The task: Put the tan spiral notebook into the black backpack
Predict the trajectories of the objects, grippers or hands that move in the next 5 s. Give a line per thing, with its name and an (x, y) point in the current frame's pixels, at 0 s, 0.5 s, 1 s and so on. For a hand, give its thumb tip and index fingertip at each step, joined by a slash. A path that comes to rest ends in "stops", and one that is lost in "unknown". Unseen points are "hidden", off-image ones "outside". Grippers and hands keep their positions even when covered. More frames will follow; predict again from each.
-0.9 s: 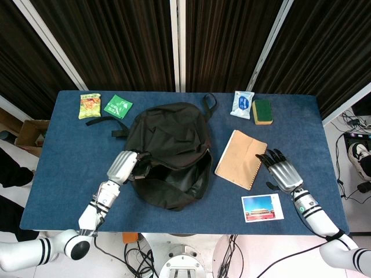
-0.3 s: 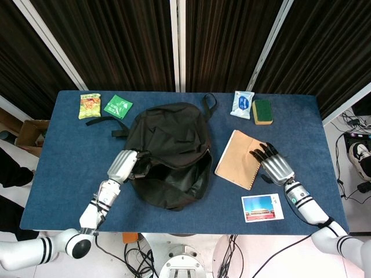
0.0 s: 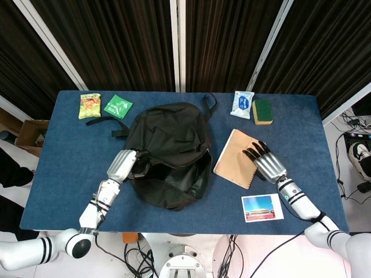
tan spiral notebook: (239, 159) (231, 148) (226, 138) (223, 137) (226, 140) (241, 155) (223, 167) (190, 173) (170, 182) (170, 175) (169, 165)
black backpack: (169, 155) (169, 155) (168, 155) (167, 155) (166, 155) (166, 155) (166, 155) (165, 154) (165, 154) (163, 153) (162, 153)
left robot hand: (144, 174)/(150, 153) (142, 173)/(146, 152) (139, 171)/(143, 150) (137, 170)/(141, 148) (136, 169)/(139, 146) (136, 165)/(140, 142) (140, 156)/(144, 133) (142, 147)/(145, 123) (140, 142)/(144, 119) (139, 144)/(143, 121) (138, 149)/(143, 125)
right robot hand: (255, 171)/(243, 151) (241, 161)/(230, 145) (229, 151)/(218, 135) (224, 149)/(218, 138) (228, 154)/(223, 143) (250, 165)/(245, 156) (242, 179)/(236, 172) (210, 187)/(203, 181) (188, 193)/(180, 187) (183, 185)/(175, 178) (179, 177)/(169, 170)

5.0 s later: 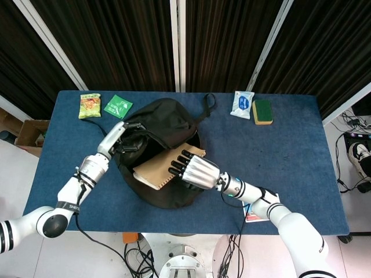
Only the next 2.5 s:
tan spiral notebook: (168, 164) (167, 156) (171, 154) (170, 160) (171, 160) hidden
left robot hand: (138, 149)/(143, 126) (131, 145)/(137, 127) (128, 146)/(134, 127) (130, 150)/(136, 128) (137, 163)/(143, 142) (164, 193)/(173, 158)
right robot hand: (178, 177)/(169, 170) (171, 171)/(163, 163) (175, 171)/(167, 161) (181, 173)/(165, 153) (248, 181)/(238, 156) (301, 178)/(304, 147)

